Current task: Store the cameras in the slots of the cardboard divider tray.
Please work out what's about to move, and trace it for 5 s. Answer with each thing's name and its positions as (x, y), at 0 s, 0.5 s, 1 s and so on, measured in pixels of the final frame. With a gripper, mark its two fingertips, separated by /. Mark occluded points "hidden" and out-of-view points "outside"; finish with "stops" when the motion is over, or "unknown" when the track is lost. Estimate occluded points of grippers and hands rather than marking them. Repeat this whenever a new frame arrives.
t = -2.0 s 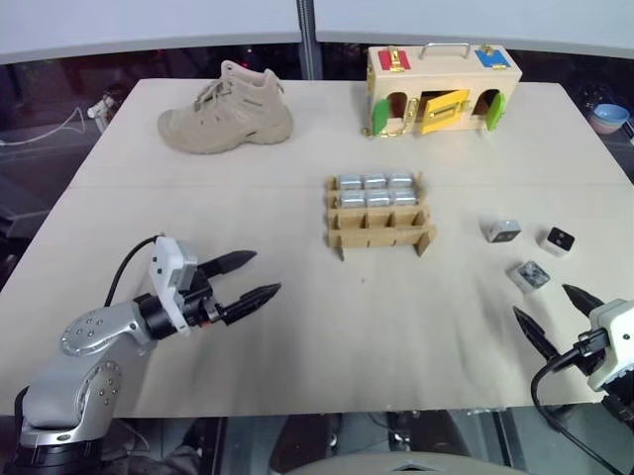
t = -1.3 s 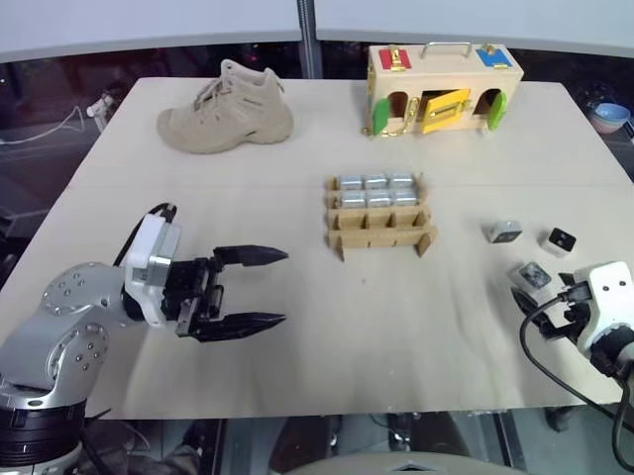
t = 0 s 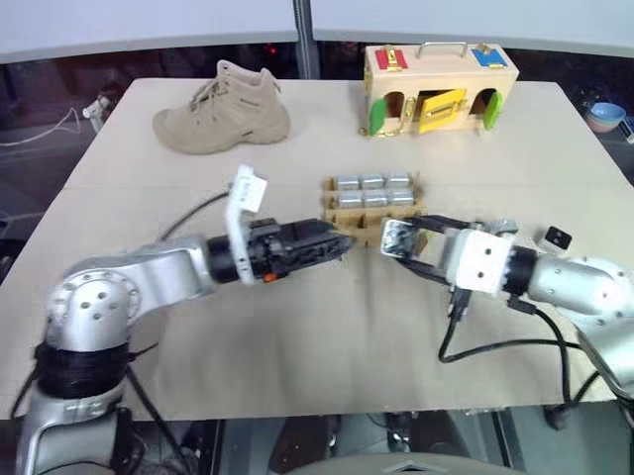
small silver camera: (398, 238) (362, 244) (338, 194) (357, 207) (351, 214) stops
left gripper: (335, 226)/(356, 239) (361, 225)/(369, 230) (336, 175)/(346, 182) (359, 190)/(368, 204) (353, 200)/(361, 215) (355, 197)/(365, 218) (353, 199)/(363, 217) (350, 201)/(360, 217) stops
right gripper: (407, 220)/(393, 256) (369, 222)/(361, 262) (423, 207)/(396, 260) (443, 222)/(413, 276) (454, 226)/(419, 277) (458, 225)/(423, 275) (468, 231)/(430, 277) (477, 236)/(438, 280) (481, 224)/(439, 265) stops

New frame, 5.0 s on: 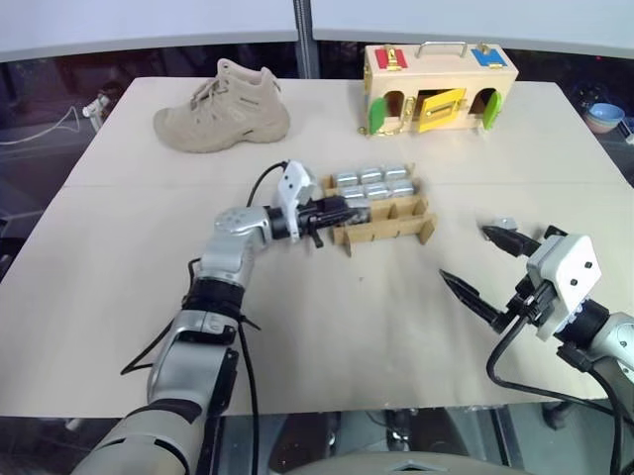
small silver camera: (356, 212) (355, 212) (351, 209) (347, 206) (344, 207) (343, 216) (349, 218) stops
left gripper: (348, 200)/(360, 213) (347, 201)/(359, 215) (344, 196)/(357, 208) (341, 192)/(355, 202) (340, 191)/(353, 200) (343, 201)/(350, 213) (348, 184)/(353, 205) (326, 194)/(333, 225) (314, 242)/(323, 295) (313, 239)/(321, 295) (314, 224)/(320, 279)
right gripper: (481, 228)/(439, 269) (481, 227)/(439, 268) (480, 227)/(438, 269) (479, 227)/(437, 270) (477, 231)/(436, 273) (477, 231)/(434, 271) (478, 234)/(435, 274) (507, 232)/(469, 261) (552, 230)/(529, 235) (555, 232)/(531, 242) (555, 227)/(534, 239)

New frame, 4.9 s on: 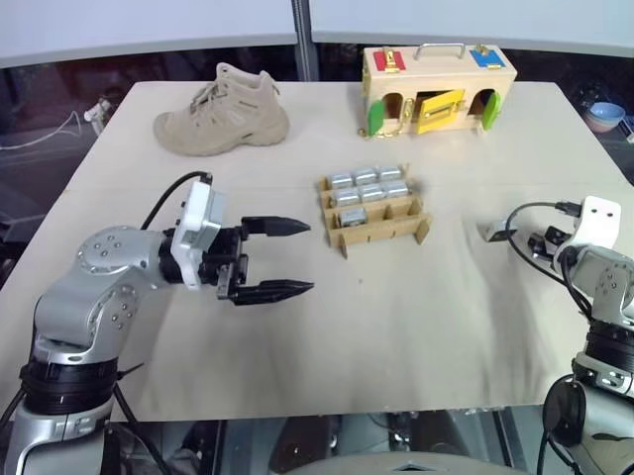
small black-faced silver camera: (554, 239) (555, 212) (413, 226) (402, 224) (378, 215) (371, 202) (391, 186) (386, 196) (380, 205) (375, 213) (375, 213)
left gripper: (311, 228)/(315, 285) (326, 209)/(338, 253) (377, 199)/(394, 216) (381, 207)/(393, 216) (364, 203)/(374, 211) (361, 191)/(370, 201) (386, 174)/(392, 186) (386, 158)/(394, 178) (385, 142)/(396, 170) (372, 161)/(381, 196) (325, 235)/(329, 278)
right gripper: (555, 232)/(533, 242) (557, 208)/(537, 226) (423, 208)/(406, 247) (410, 205)/(398, 245) (454, 185)/(437, 233) (503, 172)/(486, 226) (520, 173)/(501, 233) (520, 183)/(498, 238) (520, 192)/(496, 244) (517, 206)/(491, 253) (507, 203)/(491, 243)

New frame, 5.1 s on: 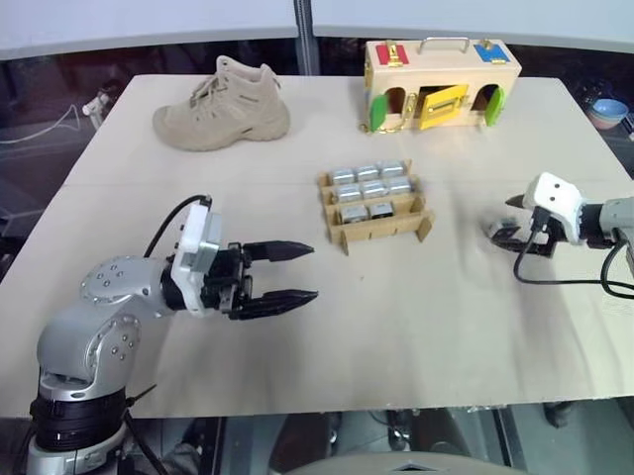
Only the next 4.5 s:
small silver camera: (499, 231) (488, 221) (423, 192) (400, 197) (404, 205) (403, 204) (402, 204) (401, 205) (403, 207) (404, 209)
left gripper: (315, 249)/(319, 294) (310, 248)/(318, 292) (293, 257)/(303, 299) (268, 263)/(283, 301) (265, 262)/(282, 301) (269, 260)/(286, 300) (269, 260)/(286, 301) (263, 259)/(281, 296) (246, 253)/(268, 283) (232, 244)/(257, 267)
right gripper: (505, 202)/(491, 240) (494, 207)/(476, 228) (430, 183)/(410, 199) (408, 187)/(392, 205) (412, 193)/(398, 213) (410, 192)/(398, 213) (408, 192)/(397, 213) (431, 203)/(415, 226) (494, 230)/(466, 259) (548, 250)/(509, 283)

